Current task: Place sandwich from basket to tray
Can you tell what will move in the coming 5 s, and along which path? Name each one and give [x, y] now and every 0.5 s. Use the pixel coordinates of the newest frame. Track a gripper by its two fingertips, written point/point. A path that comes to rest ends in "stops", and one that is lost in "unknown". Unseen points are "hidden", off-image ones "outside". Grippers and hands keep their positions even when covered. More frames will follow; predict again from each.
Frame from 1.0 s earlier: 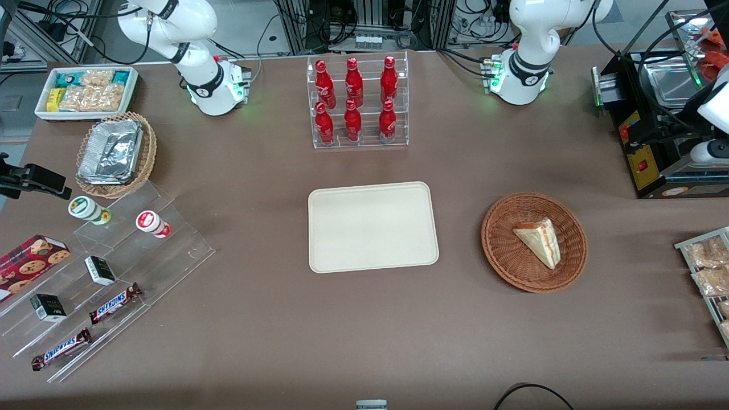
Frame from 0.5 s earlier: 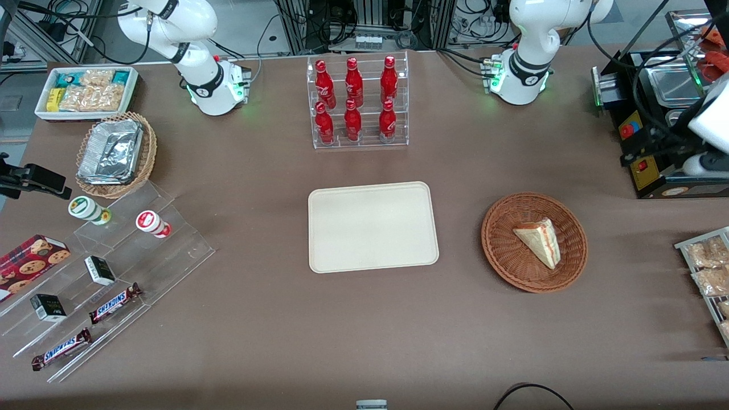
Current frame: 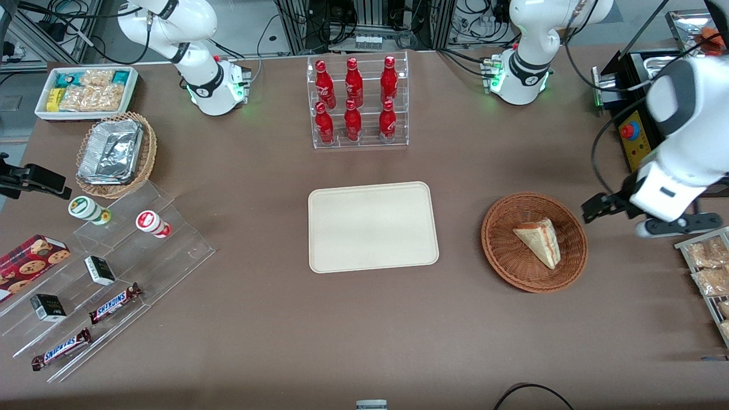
triangular sandwich: [540, 241] [540, 241] [540, 241] [540, 241] [521, 240] [476, 237] [431, 234] [402, 232] [376, 231] [368, 230] [368, 230]
gripper: [587, 219]/[627, 214] [545, 230]/[572, 213] [533, 232]/[557, 216] [529, 236]/[550, 221] [537, 238]/[544, 233] [535, 235]/[540, 232] [434, 215]/[439, 214] [375, 215]/[380, 215] [365, 218]/[370, 218] [363, 216]/[371, 215] [355, 210]/[387, 207]

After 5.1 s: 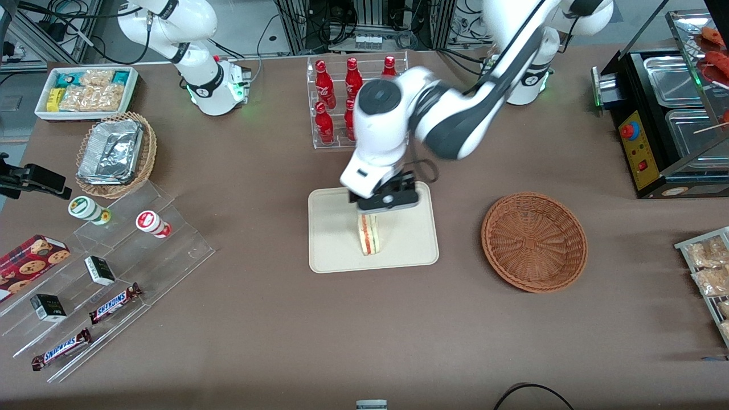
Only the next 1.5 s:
gripper: [364, 207]/[400, 201] [457, 194]/[498, 183] [556, 178]/[604, 176] [603, 171]/[650, 173]

